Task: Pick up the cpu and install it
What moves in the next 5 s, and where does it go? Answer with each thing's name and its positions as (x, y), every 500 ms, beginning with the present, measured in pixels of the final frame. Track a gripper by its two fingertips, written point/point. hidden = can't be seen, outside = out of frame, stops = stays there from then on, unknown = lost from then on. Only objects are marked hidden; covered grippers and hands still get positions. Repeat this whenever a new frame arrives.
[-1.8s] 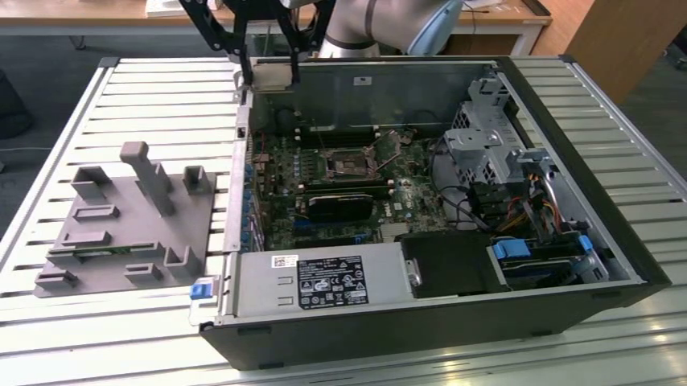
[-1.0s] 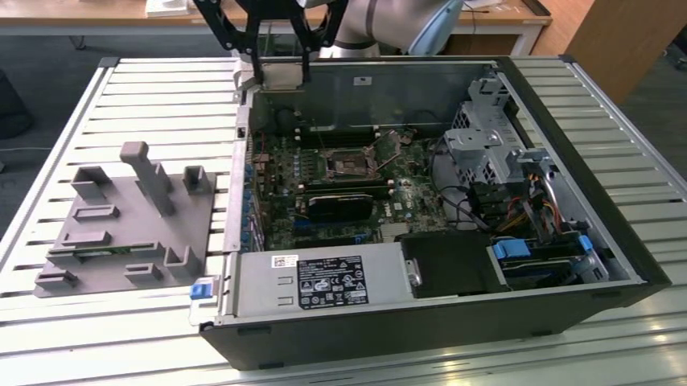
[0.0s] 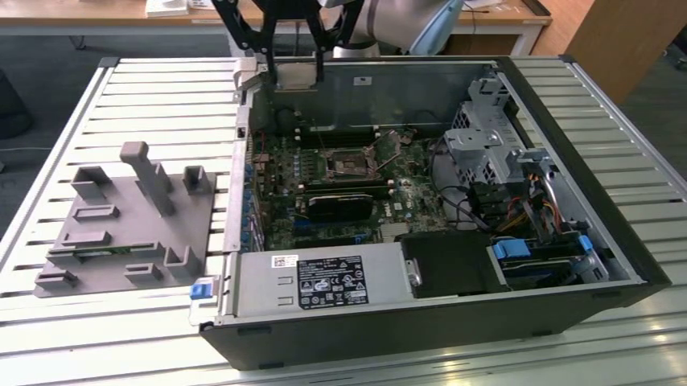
square silver CPU: (296, 76) (303, 75) (310, 75) (317, 74) (325, 73) (334, 72) (342, 69) (349, 67) (354, 65) (360, 62) (365, 60)
gripper: (316, 105)/(278, 107) (323, 104)/(285, 107) (329, 103)/(291, 106) (335, 102)/(298, 105) (342, 101)/(304, 104) (351, 99)/(314, 101) (358, 95)/(322, 97) (365, 90)/(329, 92) (371, 86)/(336, 88) (378, 83)/(343, 85) (382, 82)/(346, 84)

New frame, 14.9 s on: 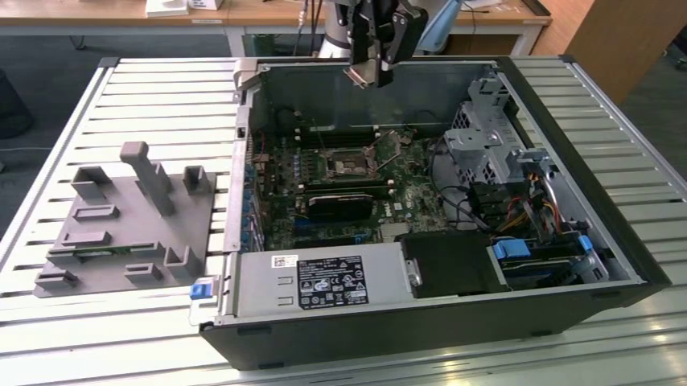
square silver CPU: (368, 73) (368, 74) (368, 75) (367, 77) (367, 79) (367, 81) (367, 83) (367, 85) (367, 88) (366, 92) (365, 96)
gripper: (380, 106)/(359, 88) (379, 107)/(359, 88) (378, 108)/(360, 89) (377, 110)/(361, 90) (375, 113)/(361, 92) (374, 115)/(362, 94) (372, 117)/(363, 96) (372, 119)/(363, 98) (372, 121)/(363, 99) (371, 124)/(362, 103) (370, 127)/(361, 107)

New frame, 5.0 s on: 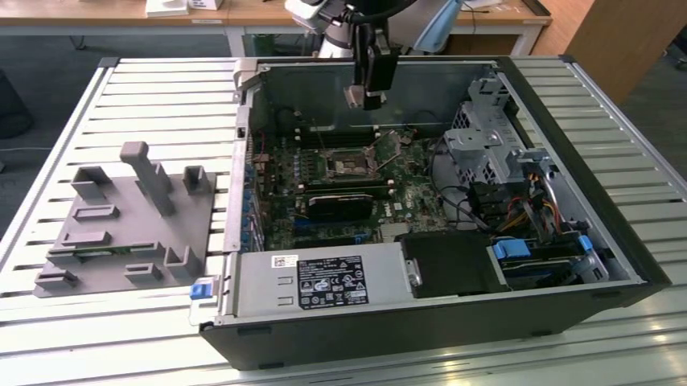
square silver CPU: (365, 96) (365, 100) (365, 105) (364, 109) (364, 114) (363, 118) (363, 122) (362, 126) (361, 129) stops
gripper: (370, 127)/(361, 107) (369, 132)/(361, 111) (368, 136)/(360, 115) (368, 140)/(360, 119) (367, 144)/(359, 123) (366, 147)/(359, 127) (365, 151)/(358, 131) (364, 155)/(358, 134) (364, 158)/(357, 137) stops

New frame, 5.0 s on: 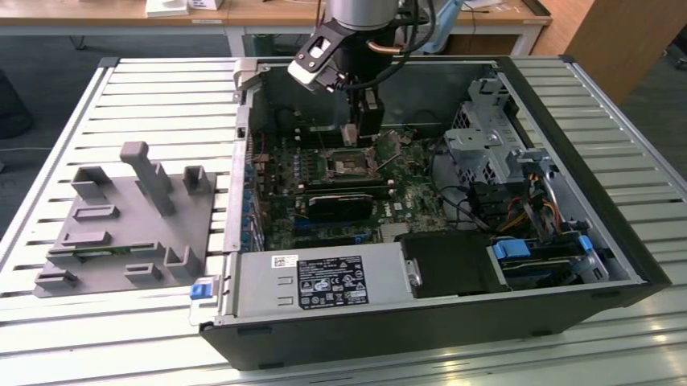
square silver CPU: (360, 134) (360, 137) (360, 139) (359, 142) (358, 144) (358, 147) (357, 150) (357, 152) (357, 153) stops
gripper: (363, 162)/(357, 142) (363, 165)/(357, 144) (363, 168)/(356, 147) (362, 171)/(356, 151) (361, 171)/(355, 151) (360, 173)/(354, 153) (359, 176)/(354, 156) (359, 179)/(353, 159) stops

